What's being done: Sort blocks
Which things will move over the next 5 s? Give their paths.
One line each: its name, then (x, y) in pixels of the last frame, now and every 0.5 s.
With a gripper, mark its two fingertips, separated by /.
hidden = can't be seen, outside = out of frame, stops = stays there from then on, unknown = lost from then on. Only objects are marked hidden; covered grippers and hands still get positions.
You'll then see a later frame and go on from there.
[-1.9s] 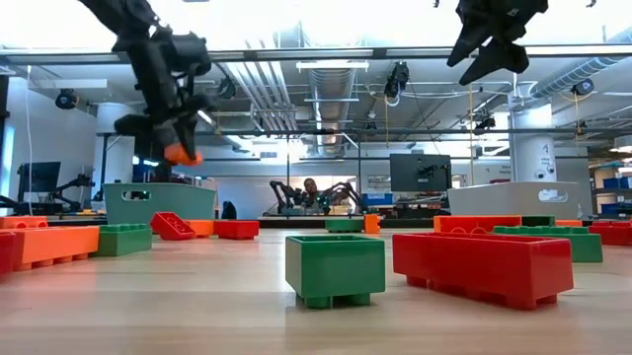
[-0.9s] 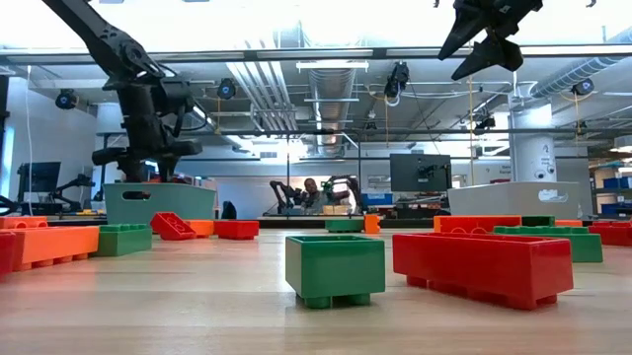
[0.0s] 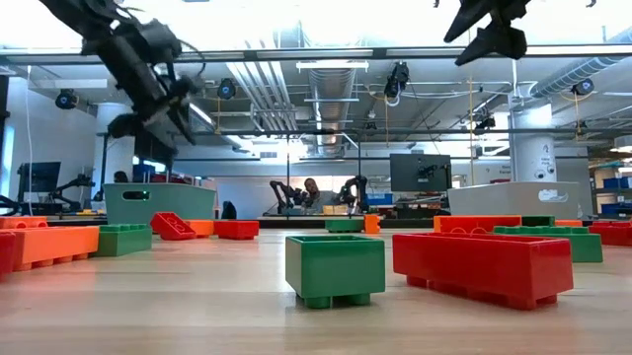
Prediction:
orange block: hidden hidden hidden hidden hidden hidden hidden hidden hidden (563, 159) (420, 98)
left gripper: (173, 154)/(196, 146) (181, 130)/(197, 117) (182, 129)/(198, 117) (183, 128)/(199, 117) (183, 128)/(199, 116) (183, 128)/(200, 116) (184, 127)/(200, 116) (184, 126)/(201, 115) (190, 121)/(205, 109) (212, 94)/(220, 76) (250, 41)/(248, 13)
right gripper: (444, 41)/(456, 64) (415, 40)/(423, 64) (451, 57)/(458, 77) (524, 94)/(535, 102) (611, 149)/(630, 138) outside outside outside outside (572, 159)/(577, 158) (421, 105)/(438, 103)

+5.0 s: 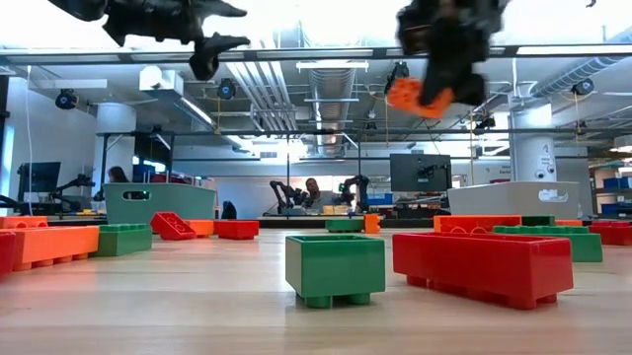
orange block: (420, 98) (343, 100) (311, 95) (308, 86) (306, 77) (305, 74) (264, 97) (195, 135) hidden hidden hidden
left gripper: (250, 41)/(248, 13) (267, 41)/(258, 11) (278, 48)/(271, 20) (286, 58)/(284, 35) (293, 68)/(297, 49) (296, 72)/(303, 57) (257, 95)/(267, 85) (191, 133)/(204, 129) (175, 154)/(190, 150) (171, 169)/(189, 166) (179, 150)/(197, 144)
right gripper: (421, 105)/(438, 103) (345, 109)/(357, 103) (312, 104)/(323, 99) (309, 94)/(320, 92) (305, 84)/(316, 85) (304, 80)/(315, 82) (311, 82)/(320, 88) (323, 84)/(328, 99) (325, 85)/(330, 102) (325, 85)/(330, 102) (339, 77)/(344, 95)

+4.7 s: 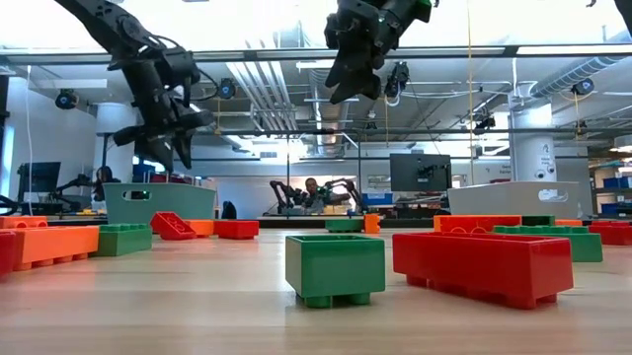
left gripper: (171, 174)/(190, 170) (185, 135)/(202, 126) (200, 96)/(214, 83) (189, 82)/(203, 68) (173, 75)/(187, 61) (163, 88)/(181, 77) (151, 174)/(185, 167) (154, 211)/(190, 210) (158, 234)/(194, 238) (163, 237)/(195, 241) (166, 228)/(193, 225)
right gripper: (325, 85)/(331, 103) (348, 72)/(353, 90) (371, 60)/(375, 77) (339, 54)/(345, 72) (293, 51)/(302, 68) (261, 43)/(272, 61) (278, 43)/(290, 57) (279, 44)/(292, 58) (280, 46)/(294, 60) stops

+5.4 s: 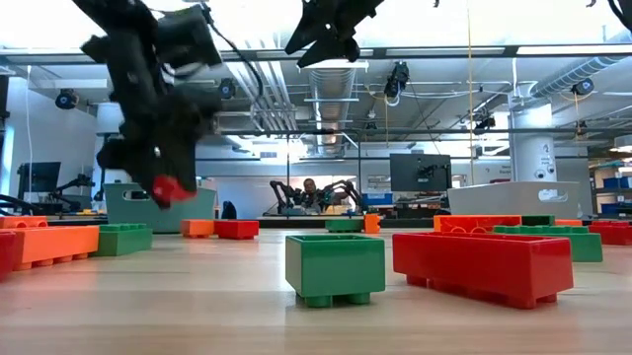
green block: (120, 240) (120, 240) (120, 240) (120, 240) (120, 240) (120, 240) (120, 240) (120, 240) (130, 226) (153, 191) (176, 157)
left gripper: (167, 208)/(190, 194) outside outside outside outside outside (149, 116)/(199, 95) (126, 175)/(185, 164) (116, 210)/(180, 207) (133, 188)/(192, 183) (151, 166)/(204, 159)
right gripper: (285, 52)/(298, 66) (286, 53)/(298, 66) (286, 53)/(297, 66) (286, 53)/(298, 66) (285, 52)/(299, 68) (298, 54)/(313, 71) (342, 18)/(352, 36) (354, 10)/(363, 28) (359, 11)/(366, 29) (365, 13)/(371, 29) (371, 14)/(376, 29)

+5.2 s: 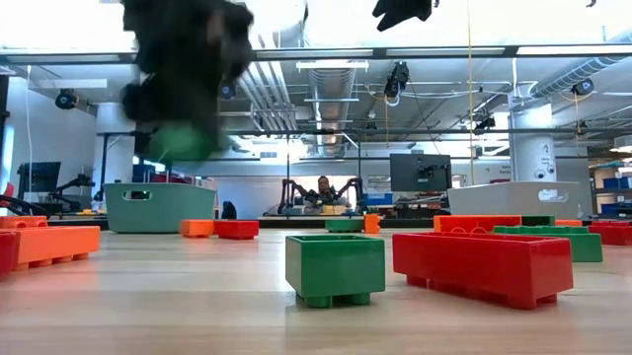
green block: (185, 143) hidden hidden hidden hidden hidden (394, 78) (424, 101) (474, 139) (490, 158) hidden
left gripper: (158, 158)/(209, 150) outside outside outside outside outside (259, 54)/(263, 21) (237, 51)/(243, 23) (200, 46)/(211, 26) (180, 44)/(193, 28) (177, 44)/(191, 29)
right gripper: (373, 15)/(378, 30) outside outside outside outside outside (388, 77)/(399, 80) (418, 103)/(429, 103) (468, 146)/(478, 142) (484, 167)/(495, 161) (478, 163)/(493, 160)

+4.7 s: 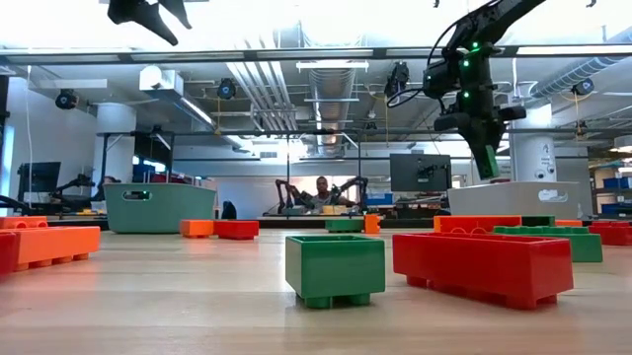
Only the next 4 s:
right gripper: (482, 169)/(493, 164) (476, 160)/(493, 157) (478, 127)/(487, 127) (468, 151)/(474, 151) (457, 176)/(461, 176) (462, 182)/(465, 182) (466, 187)/(470, 187) (472, 187)/(476, 187) (479, 184)/(483, 184)

